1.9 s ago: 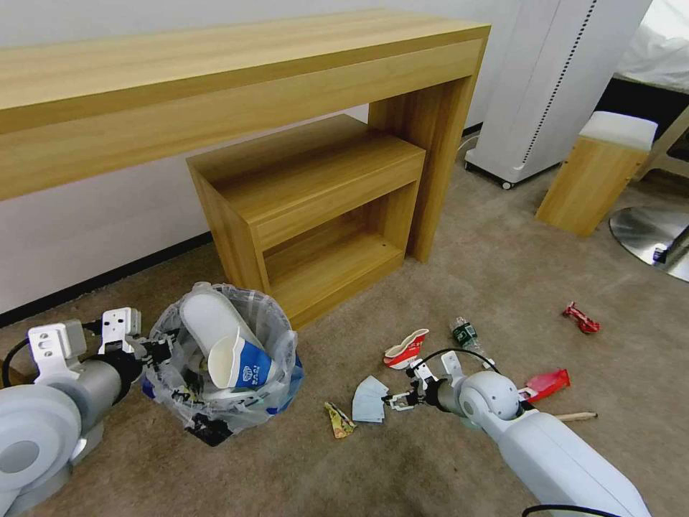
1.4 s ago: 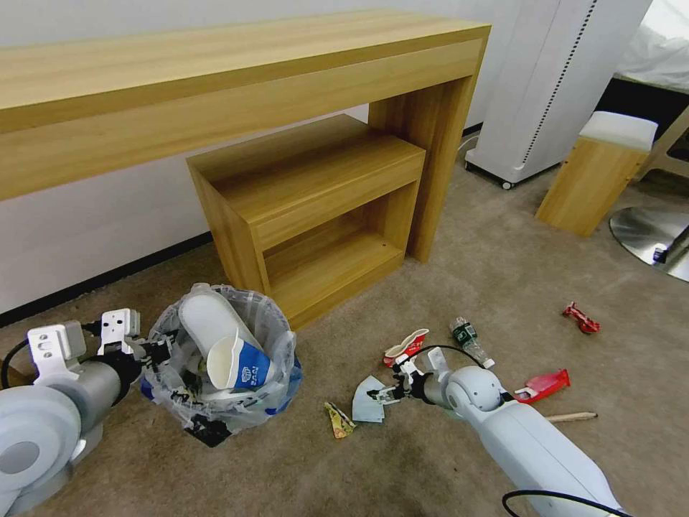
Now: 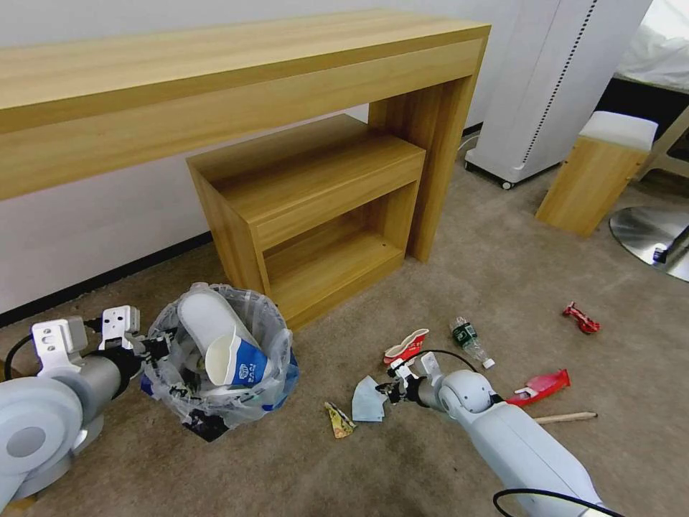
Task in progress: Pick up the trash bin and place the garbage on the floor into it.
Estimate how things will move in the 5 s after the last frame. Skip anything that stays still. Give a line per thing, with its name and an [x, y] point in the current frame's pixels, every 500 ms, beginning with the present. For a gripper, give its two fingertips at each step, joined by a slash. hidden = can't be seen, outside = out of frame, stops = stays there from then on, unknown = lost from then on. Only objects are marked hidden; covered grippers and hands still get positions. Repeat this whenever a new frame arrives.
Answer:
trash bin with plastic liner: [220, 361] [219, 362] [219, 363] [219, 363] [219, 363] [220, 363] [220, 362] [220, 362] [220, 362] [221, 363] [233, 370]
light blue face mask: [370, 401] [370, 401] [370, 401] [370, 401] [370, 401] [370, 401] [370, 401] [370, 400] [371, 392] [378, 352] [389, 280]
robot's left gripper: [174, 332]/[175, 332] [175, 333]/[176, 333] [173, 334]/[174, 334] [173, 334]/[174, 333] [174, 334]/[175, 334] [174, 334]/[174, 334] [173, 334]/[174, 334] [174, 334]/[175, 334] [174, 333]/[174, 333] [174, 334]/[175, 334] [187, 339]/[187, 339]
robot's right gripper: [377, 388]/[377, 388] [387, 383]/[387, 383] [402, 347]/[402, 347] [397, 378]/[391, 382] [402, 377]/[382, 392] [398, 374]/[374, 393] [382, 380]/[362, 396] [384, 389]/[378, 394] [381, 388]/[381, 388] [390, 349]/[390, 349] [400, 282]/[400, 282]

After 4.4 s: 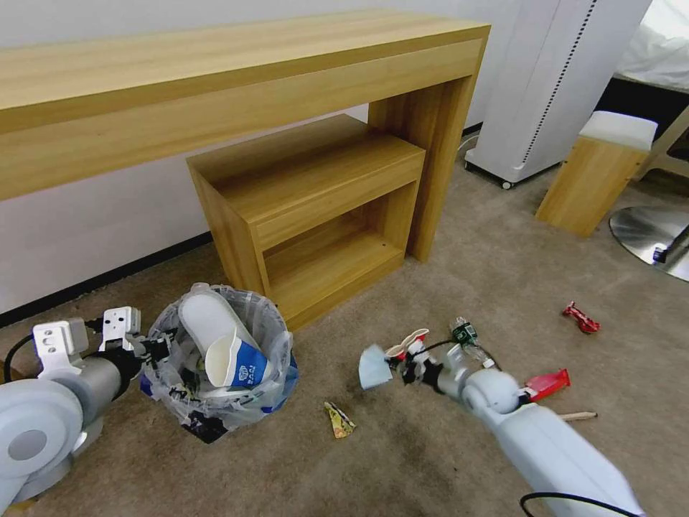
trash bin with plastic liner: [220, 362] [227, 367] [254, 382] [284, 397] [302, 400] [299, 395] [293, 391] [302, 396] [304, 397] [289, 387] [258, 380]
light blue face mask: [376, 367] [388, 291] [393, 238] [389, 217] [350, 261] [321, 309] [313, 335] [313, 344] [311, 348] [296, 340] [265, 335]
robot's left gripper: [174, 333]/[175, 333] [183, 338]/[184, 338] [207, 347]/[208, 347] [237, 365]/[237, 364] [255, 361]/[256, 361] [251, 356]/[252, 356] [247, 355]/[248, 354] [255, 358]/[256, 358] [258, 360]/[259, 360] [239, 351]/[240, 351] [196, 353]/[196, 353]
robot's right gripper: [386, 362]/[386, 362] [398, 293]/[398, 293] [408, 243]/[408, 243] [408, 216]/[408, 216] [358, 279]/[358, 279] [335, 326]/[335, 326] [327, 351]/[327, 351] [324, 340]/[323, 352] [331, 322]/[330, 365] [352, 295]/[349, 350] [379, 264]/[352, 290]

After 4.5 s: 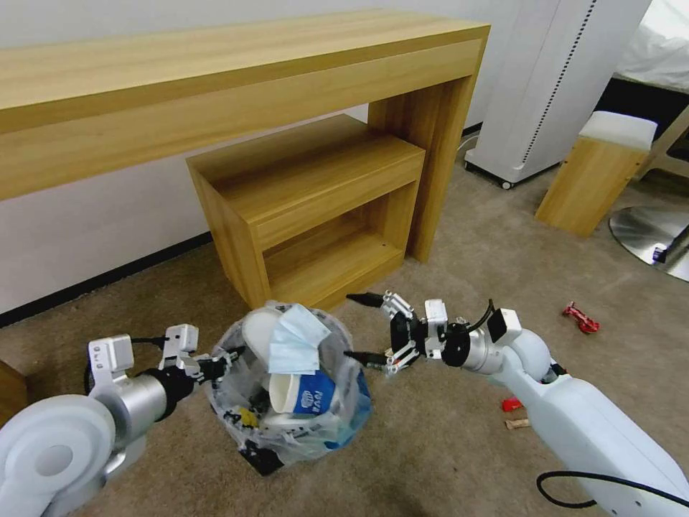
trash bin with plastic liner: [289, 387] [258, 380] [227, 373] [206, 369] [208, 371] [215, 374] [219, 375] [220, 375] [220, 374] [225, 375] [235, 377]
light blue face mask: [296, 340] [265, 335] [233, 330] [210, 326] [213, 328] [220, 331] [224, 332] [226, 332] [225, 331] [230, 331] [241, 333]
yellow snack wrapper: hidden hidden hidden [340, 421] [340, 421] [340, 421] [340, 421] [340, 421] [341, 420] [345, 394] [349, 336]
robot's left gripper: [239, 351]/[240, 351] [196, 353]/[196, 353] [164, 353]/[165, 353] [150, 350]/[151, 350] [157, 349]/[158, 349] [163, 355]/[164, 354] [167, 354]/[167, 354] [168, 354]/[169, 354] [167, 354]/[168, 353] [169, 353]/[169, 352] [177, 353]/[177, 353]
robot's right gripper: [352, 295]/[349, 350] [379, 264]/[352, 290] [389, 288]/[359, 308] [377, 346]/[347, 364] [371, 378]/[341, 396] [351, 390]/[321, 408] [351, 400]/[321, 419] [353, 413]/[331, 427] [347, 414]/[341, 418] [351, 415]/[351, 415] [358, 349]/[358, 349]

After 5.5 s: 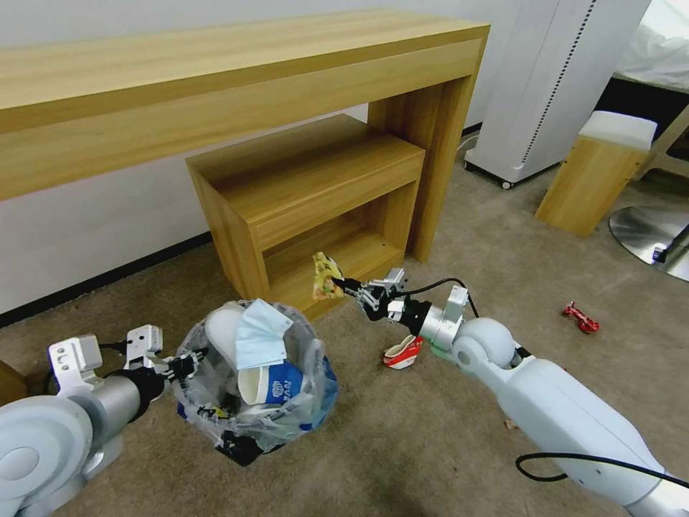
trash bin with plastic liner: [257, 381] [280, 385] [277, 389] [277, 387] [276, 391] [275, 389] [273, 388] [255, 386] [237, 382] stops
light blue face mask: [262, 335] [283, 343] [273, 360] [269, 360] [270, 364] [269, 363] [267, 364] [252, 365] [237, 363] stops
yellow snack wrapper: [327, 277] [292, 295] [272, 331] [272, 324] [266, 319] [265, 344] [265, 341] [252, 338] [238, 337] stops
crushed red paper cup: [405, 350] [405, 350] [405, 350] [405, 350] [405, 350] [405, 350] [405, 350] [405, 350] [405, 350] [405, 350] [384, 346]
robot's left gripper: [206, 353]/[207, 353] [230, 351]/[231, 351] [229, 351]/[230, 350] [226, 354]/[226, 353] [227, 357]/[228, 357] [225, 356]/[226, 356] [223, 356]/[224, 356] [204, 355]/[205, 355] [190, 352]/[191, 352] stops
robot's right gripper: [333, 280]/[333, 280] [301, 297]/[301, 297] [280, 331]/[280, 331] [281, 321]/[281, 321] [274, 317]/[274, 317] [274, 317]/[272, 333] [293, 300]/[288, 344] [355, 234]/[330, 266] [470, 217]/[429, 230] [495, 220]/[451, 234] [496, 221]/[452, 236]

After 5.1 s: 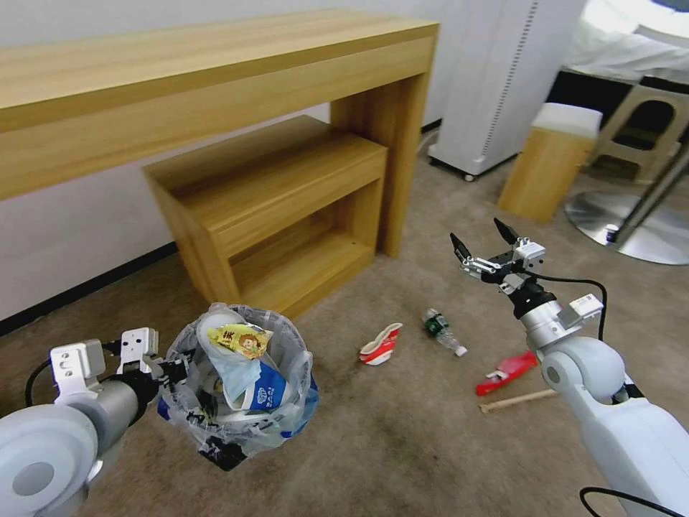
trash bin with plastic liner: [238, 386] [238, 386] [237, 387] [238, 387] [238, 387] [241, 394] [244, 402] [246, 406] [246, 405] [246, 402] [245, 398]
light blue face mask: [238, 364] [237, 364] [236, 365] [237, 365] [238, 365] [240, 373] [242, 382] [244, 386] [244, 384] [244, 382] [243, 378]
yellow snack wrapper: [240, 340] [239, 340] [239, 341] [240, 341] [241, 341] [243, 348] [245, 354] [247, 357] [247, 356] stops
crushed red paper cup: [380, 346] [350, 344] [350, 344] [351, 360] [353, 387] stops
robot's left gripper: [192, 354]/[193, 354] [191, 355]/[192, 355] [190, 355]/[191, 355] [191, 355]/[192, 355] [191, 356]/[192, 356] [194, 359]/[195, 359] [199, 368]/[199, 368] [194, 378]/[195, 377] [196, 376]/[197, 376] [197, 370]/[198, 370] [197, 367]/[197, 367]
robot's right gripper: [496, 221]/[452, 236] [495, 223]/[452, 238] [496, 224]/[453, 238] [496, 224]/[452, 239] [489, 228]/[447, 243] [406, 305]/[389, 340] [380, 339]/[381, 379] [363, 344]/[371, 381] [349, 352]/[358, 388] [355, 360]/[363, 395] [359, 359]/[365, 394]

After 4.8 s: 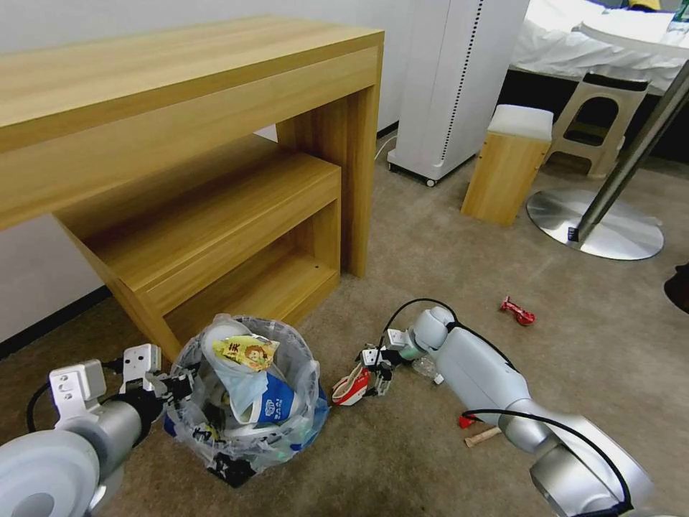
trash bin with plastic liner: [245, 399] [245, 396] [244, 394] [245, 393] [252, 395] [273, 404] [299, 414] [304, 411] [295, 407] [295, 407] [304, 413]
light blue face mask: [243, 379] [242, 377] [241, 375] [242, 374] [249, 377] [269, 386] [294, 395] [298, 394] [289, 390] [289, 389] [298, 394]
yellow snack wrapper: [247, 352] [245, 350] [244, 348] [246, 347] [253, 349] [273, 357] [298, 364] [302, 361] [294, 358] [293, 357] [293, 365]
crushed red paper cup: [353, 383] [354, 385] [353, 388] [350, 370] [364, 329] [392, 260] [366, 247] [334, 297] [320, 351] [311, 365] [302, 393]
robot's left gripper: [197, 368]/[198, 368] [196, 366]/[197, 366] [196, 364]/[197, 364] [196, 364]/[197, 363] [201, 362]/[202, 362] [224, 371]/[225, 371] [255, 376]/[256, 376] [256, 371]/[257, 370] [247, 368]/[248, 368] [246, 369]/[246, 368] [256, 374]/[257, 374]
robot's right gripper: [358, 361]/[365, 396] [359, 358]/[364, 392] [360, 367]/[363, 388] [361, 375]/[361, 377] [369, 334]/[369, 334] [407, 264]/[407, 264] [363, 257]/[363, 258] [331, 329]/[331, 329] [331, 353]/[331, 354] [324, 363]/[325, 365] [311, 342]/[318, 379]

